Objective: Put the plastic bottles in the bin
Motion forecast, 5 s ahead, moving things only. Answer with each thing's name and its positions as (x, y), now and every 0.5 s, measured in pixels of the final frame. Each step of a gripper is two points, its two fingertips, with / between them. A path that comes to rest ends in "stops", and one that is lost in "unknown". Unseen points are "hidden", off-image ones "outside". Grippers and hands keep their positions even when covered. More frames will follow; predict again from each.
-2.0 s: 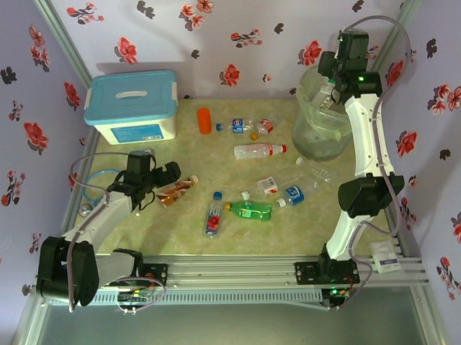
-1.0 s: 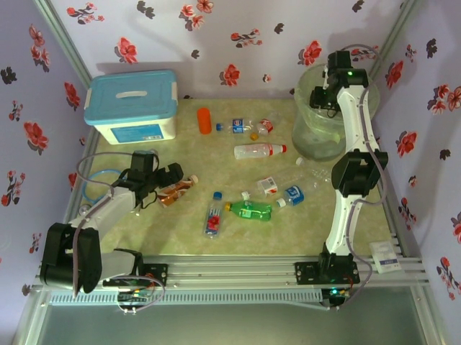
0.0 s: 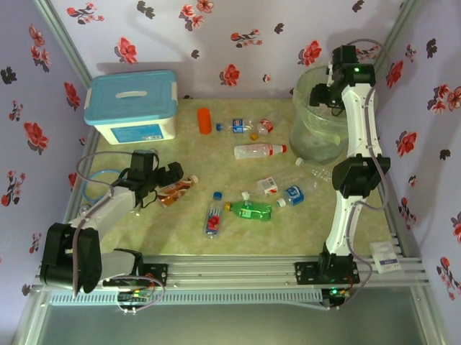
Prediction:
clear bottle with red and white label: (272, 185) (272, 185) (272, 186) (272, 186) (272, 186) (272, 186) (272, 185) (272, 184) (268, 179) (250, 159) (243, 140)
blue-labelled bottle with white cap: (299, 193) (299, 193) (300, 198) (302, 205) stops
robot's left gripper: (157, 178)/(178, 170) (157, 177)/(179, 168) (158, 177)/(179, 168) (159, 176)/(180, 168) (168, 172)/(191, 169) (226, 165)/(244, 178) (254, 173)/(265, 191) (257, 179)/(266, 193) (258, 181)/(264, 191) (233, 157)/(242, 165) (228, 141)/(239, 146)
robot's right gripper: (316, 103)/(335, 105) (315, 99)/(322, 100) (313, 118)/(321, 119) (321, 87)/(339, 89) (311, 104)/(334, 104) (298, 128)/(322, 130) (315, 122)/(339, 127) (316, 125)/(340, 130) (317, 126)/(342, 132) (290, 117)/(312, 121) (249, 106)/(268, 111)

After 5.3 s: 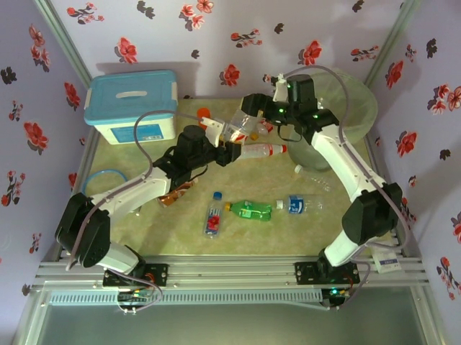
clear bottle with red and white label: (239, 128) (241, 121) (303, 81) (325, 86) (324, 101) (319, 114) (313, 114) stops
robot's left gripper: (230, 139)/(241, 144) (226, 138)/(245, 147) (208, 152)/(229, 159) (199, 160)/(220, 164) (197, 159)/(219, 163) (195, 161)/(217, 164) (194, 162)/(216, 165) stops
robot's right gripper: (242, 105)/(257, 111) (244, 98)/(254, 102) (312, 56)/(324, 60) (352, 61)/(366, 67) (326, 79)/(339, 83) (315, 100)/(327, 103) (307, 98)/(322, 101) (307, 89)/(330, 93) (321, 76)/(337, 79) (305, 89)/(316, 91) (305, 80)/(324, 83)

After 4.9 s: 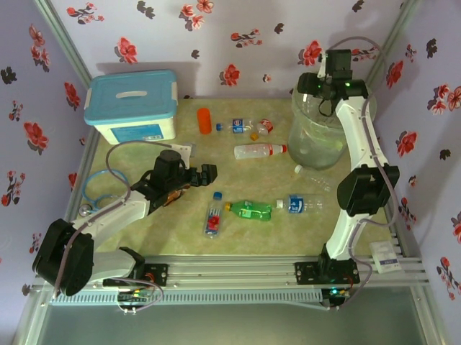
white bottle with red cap: (259, 151) (259, 151) (259, 151) (259, 151) (260, 150) (261, 149) (258, 149) (255, 146) (264, 122) (318, 76) (345, 92)
robot's left gripper: (193, 165)/(214, 167) (180, 168)/(204, 170) (167, 173)/(192, 173) (167, 174)/(192, 175) stops
robot's right gripper: (303, 84)/(321, 87) (304, 91)/(327, 91) (261, 132)/(283, 126) (244, 140)/(263, 149) (244, 138)/(262, 151) (248, 145)/(265, 158) (251, 149)/(263, 157) (249, 148)/(261, 154) (250, 125)/(265, 126) (320, 76)/(335, 78) (339, 91)/(351, 96)

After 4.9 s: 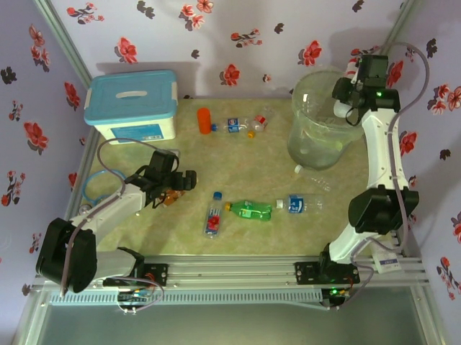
white bottle with red cap: (348, 89) (335, 105) (337, 111) (341, 114) stops
unlabelled clear bottle with white cap: (314, 179) (314, 179) (314, 179) (314, 179) (314, 179) (314, 179) (314, 179) (314, 179) (310, 179) (304, 178) (307, 161)
robot's right gripper: (340, 89)/(352, 93) (336, 94)/(356, 102) (337, 96)/(348, 99) (331, 96)/(339, 98) (334, 88)/(345, 91) (315, 106)/(330, 106) (291, 168)/(307, 164) (300, 184)/(318, 175) (305, 185)/(323, 175) (303, 183)/(313, 178) (287, 158)/(297, 153)

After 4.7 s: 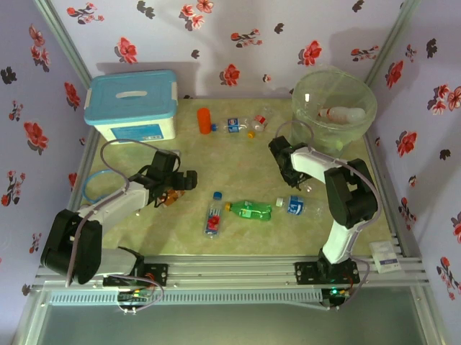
unlabelled clear bottle with white cap: (300, 177) (312, 151) (323, 125) (334, 98) (331, 100) (328, 102) (328, 105) stops
robot's right gripper: (299, 180)/(308, 175) (279, 141)/(289, 136) (315, 92)/(327, 90) (332, 86)/(343, 86) (323, 90)/(335, 91) (319, 95)/(339, 96) (332, 79)/(355, 81) (268, 81)/(291, 78) (239, 102)/(258, 98) (250, 109)/(268, 109) (252, 119)/(269, 119)

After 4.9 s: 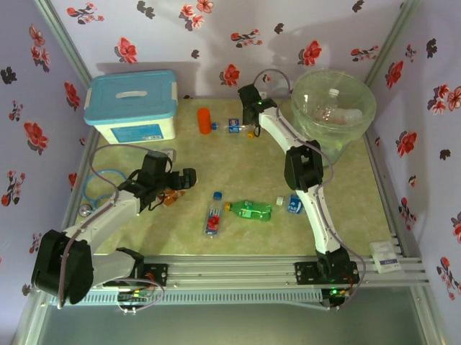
clear bottle with yellow cap and red label: (260, 122) (260, 123) (260, 123) (262, 103) (289, 77) (338, 93) (337, 109) (334, 113) (332, 116) (331, 117) hidden
robot's right gripper: (252, 119)/(269, 119) (253, 122)/(268, 123) (255, 123)/(266, 124) (253, 105)/(264, 105) (280, 74)/(294, 74) (339, 87)/(352, 90) (335, 109)/(347, 112) (332, 111)/(351, 115) (328, 95)/(351, 98) (313, 83)/(338, 84) (254, 105)/(274, 96)

